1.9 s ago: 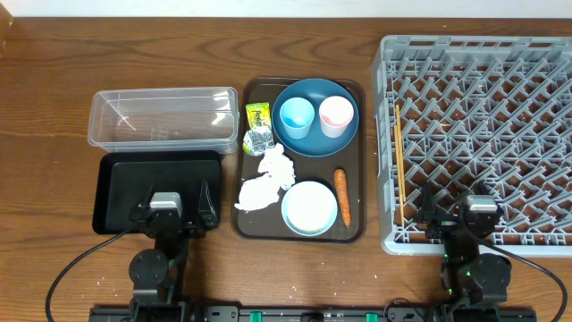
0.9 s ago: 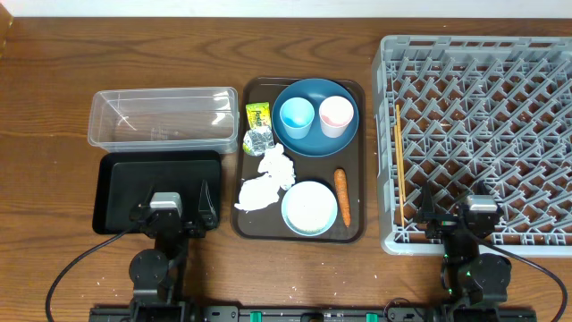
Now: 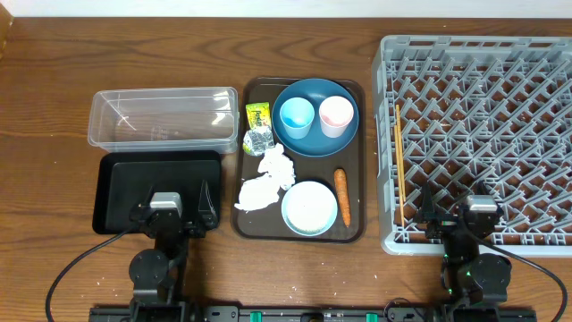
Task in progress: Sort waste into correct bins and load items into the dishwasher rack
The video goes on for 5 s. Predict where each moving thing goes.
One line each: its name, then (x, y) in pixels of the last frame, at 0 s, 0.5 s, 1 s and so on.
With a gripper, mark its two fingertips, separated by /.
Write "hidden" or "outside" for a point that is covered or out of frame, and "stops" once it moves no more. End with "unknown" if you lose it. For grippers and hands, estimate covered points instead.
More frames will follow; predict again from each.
left gripper: (151, 182)/(205, 180) (151, 182)/(205, 180) (151, 182)/(205, 180) (152, 182)/(206, 181) (179, 180)/(226, 187) (212, 171)/(237, 184) (236, 171)/(242, 178) (230, 177)/(239, 183) (225, 174)/(234, 184) (221, 172)/(230, 184) (232, 173)/(235, 201)

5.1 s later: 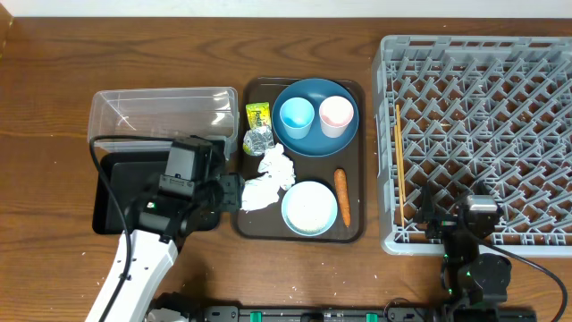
large crumpled white napkin: (258, 192) (258, 192) (258, 192) (259, 192) (261, 184) (265, 167) (245, 135) (208, 104) (170, 104) (169, 106) hidden
left gripper: (235, 174)/(237, 206) (234, 173)/(235, 204) (253, 173)/(250, 202) (263, 179)/(258, 199) (263, 179)/(261, 189) (263, 167)/(265, 175) (240, 137)/(247, 142) (203, 109)/(212, 111) (167, 110)/(177, 109) (164, 114)/(180, 111) (152, 124)/(200, 115)

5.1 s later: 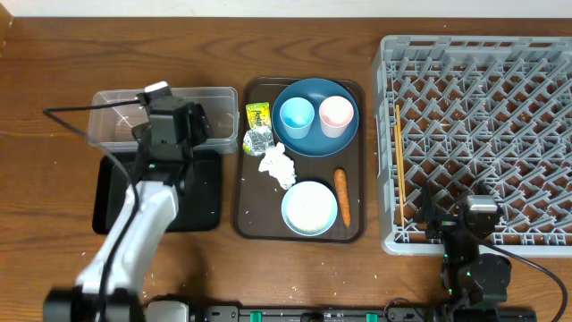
small crumpled white napkin: (278, 165) (278, 165) (278, 165) (278, 165) (278, 165) (278, 165) (277, 162) (273, 156) (270, 150) hidden hidden
left gripper: (150, 126)/(204, 115) (240, 134)/(250, 165) (261, 141)/(262, 173) (269, 142)/(268, 176) (275, 145)/(271, 178) (278, 156)/(274, 174) (274, 157)/(272, 166) (270, 151)/(271, 161) (265, 146)/(269, 155) (213, 120)/(223, 119) (198, 117)/(207, 114)

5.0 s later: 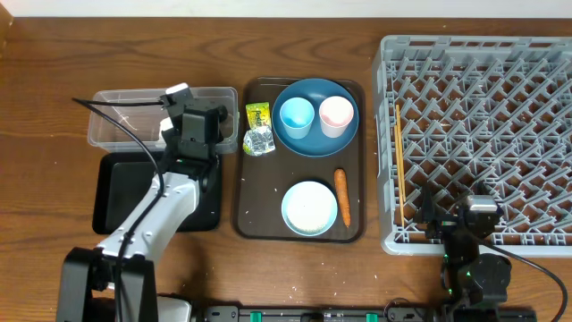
left gripper: (198, 117)/(207, 114) (181, 128)/(222, 111) (177, 128)/(227, 112) (181, 131)/(235, 118) (212, 141)/(255, 140) (226, 145)/(266, 147) (232, 142)/(272, 140) (238, 143)/(276, 137) (239, 143)/(277, 137) (241, 144)/(278, 136) (245, 145)/(280, 135)

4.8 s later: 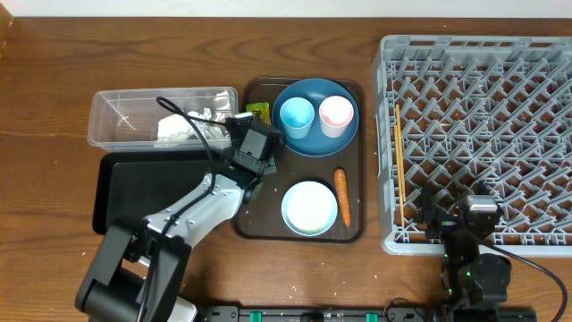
yellow and silver wrapper: (258, 129) (258, 129) (258, 129) (258, 129) (261, 130) (260, 122) (238, 105) (187, 102) (165, 106) stops
left gripper: (245, 145)/(280, 135) (246, 145)/(280, 136) (252, 143)/(271, 138) (258, 141)/(264, 139) (257, 140)/(262, 138) (255, 133)/(261, 132) (235, 121)/(240, 120) (189, 118)/(195, 115) (164, 124)/(179, 114) (154, 132)/(188, 112) (152, 136)/(193, 112)

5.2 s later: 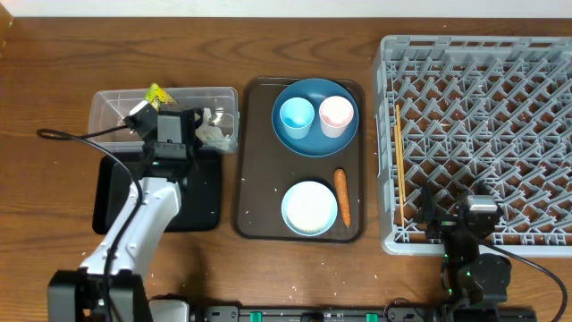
yellow and silver wrapper: (167, 106) (165, 111) (162, 116) stops
light blue rice bowl: (309, 208) (309, 208) (309, 208) (309, 208) (309, 208) (309, 208) (309, 208) (306, 208) (297, 207) (293, 207) (288, 207)
left gripper: (154, 137)/(194, 112) (182, 144)/(217, 138) (210, 152)/(241, 164) (274, 185)/(287, 207) (307, 200)/(327, 215) (316, 203)/(348, 215) (325, 205)/(364, 224) (325, 205)/(364, 223) (320, 205)/(361, 223) (317, 205)/(360, 222) (314, 206)/(359, 223)

